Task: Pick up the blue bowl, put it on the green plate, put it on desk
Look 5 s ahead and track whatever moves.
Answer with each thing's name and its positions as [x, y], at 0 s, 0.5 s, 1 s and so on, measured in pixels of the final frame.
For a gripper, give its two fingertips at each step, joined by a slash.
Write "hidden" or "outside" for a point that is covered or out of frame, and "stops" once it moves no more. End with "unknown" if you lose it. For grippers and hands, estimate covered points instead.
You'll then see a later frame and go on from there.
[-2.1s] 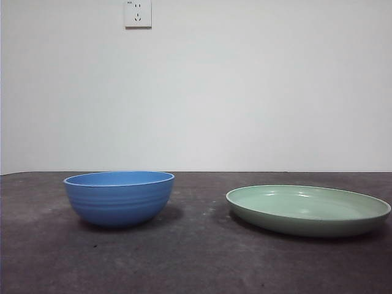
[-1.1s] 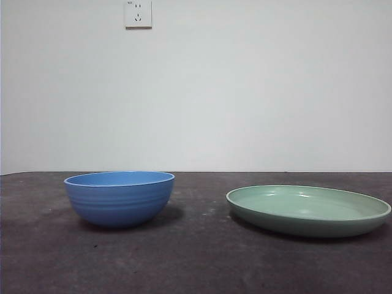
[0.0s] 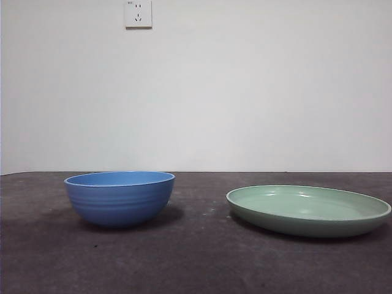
blue bowl: [119, 198] [119, 198] [119, 198] [119, 198] [119, 198] [119, 198] [123, 198] [157, 167] [233, 113] [292, 168] [294, 187]
left gripper: outside outside outside [30, 69]/[71, 39] [41, 112]/[83, 90] [59, 177]/[101, 168] [76, 189]/[91, 188] [115, 164]/[123, 163] [188, 115]/[194, 113] [246, 165]/[251, 164] [247, 183]/[253, 183]

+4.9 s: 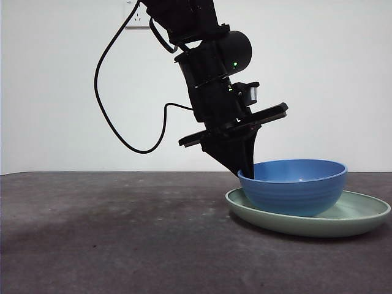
blue bowl: [293, 187] [300, 189] [305, 193] stops
left gripper: [246, 183]/[252, 183] [248, 183]/[261, 180] [237, 156]/[261, 149] [192, 48]/[214, 34] [135, 24]/[156, 4] [96, 11]/[115, 0] [94, 4]/[113, 0] stops
right gripper: outside outside outside outside outside outside outside [385, 106]/[391, 117] [366, 167]/[391, 175] [361, 203]/[387, 209] [361, 211]/[374, 213]

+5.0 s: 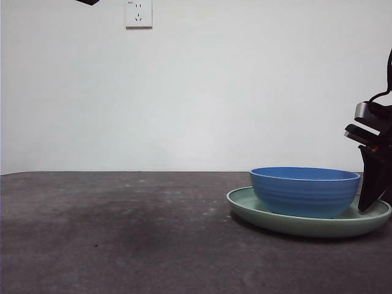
blue bowl: [306, 193] [304, 193] [295, 177] [278, 136] [237, 116] [206, 132] [192, 174] [191, 186] stops
green plate: [309, 211] [309, 211] [301, 197] [280, 153] [236, 134] [204, 149] [191, 192] [190, 204] stops
right gripper: [361, 211]/[374, 213] [362, 210]/[369, 213] [354, 190]/[360, 192] [333, 155]/[338, 157] [292, 137]/[296, 139] [260, 151]/[264, 153] [248, 190]/[253, 192] [249, 196]/[257, 201] [249, 189]/[266, 198] [270, 128]/[291, 138] [301, 41]/[322, 59]

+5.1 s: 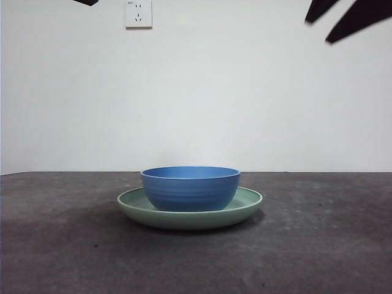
right gripper: [307, 23]/[328, 42] [311, 1]/[331, 14] [312, 0]/[331, 13] [312, 0]/[331, 3] [312, 0]/[331, 2] [312, 0]/[331, 2] [309, 0]/[328, 1] stops

